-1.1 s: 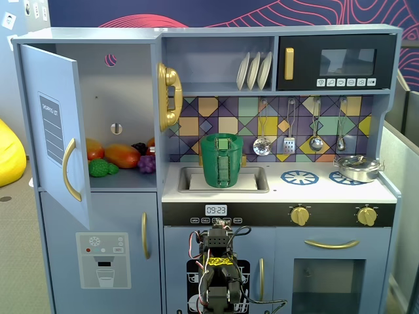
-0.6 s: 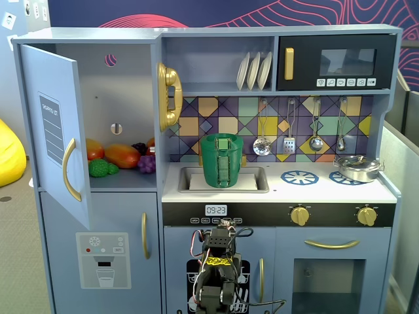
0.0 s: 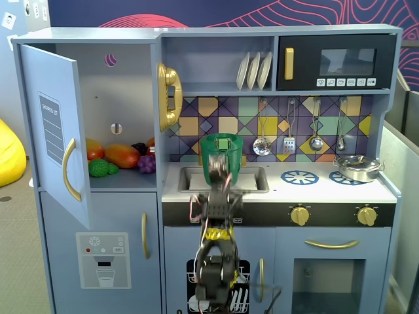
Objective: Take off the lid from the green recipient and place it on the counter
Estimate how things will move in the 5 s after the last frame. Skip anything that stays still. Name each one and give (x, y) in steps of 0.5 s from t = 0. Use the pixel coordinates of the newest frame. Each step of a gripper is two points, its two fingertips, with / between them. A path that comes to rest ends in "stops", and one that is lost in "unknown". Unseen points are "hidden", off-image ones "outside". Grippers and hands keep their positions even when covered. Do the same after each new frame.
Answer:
green lid: (222, 142) (222, 142) (222, 142) (222, 142) (222, 142) (220, 136) (241, 141) (277, 156) (297, 167) (294, 173) (290, 179)
robot gripper: (217, 175)/(224, 175) (212, 162)/(228, 162) (209, 151)/(232, 151) (212, 146)/(234, 146) (215, 144)/(231, 144) (214, 139)/(227, 139) (233, 145)/(245, 146) (266, 159)/(278, 161) (279, 168)/(290, 171) (260, 168)/(271, 170) (241, 169)/(251, 170)

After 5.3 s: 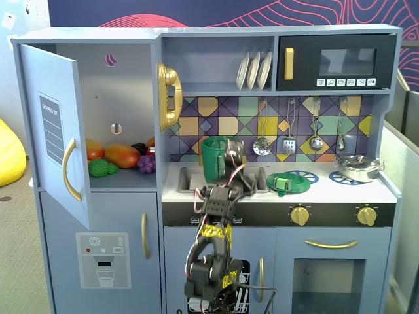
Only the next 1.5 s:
robot gripper: (230, 169)/(240, 170) (226, 191)/(234, 191) (221, 213)/(228, 213) (219, 226)/(224, 226)

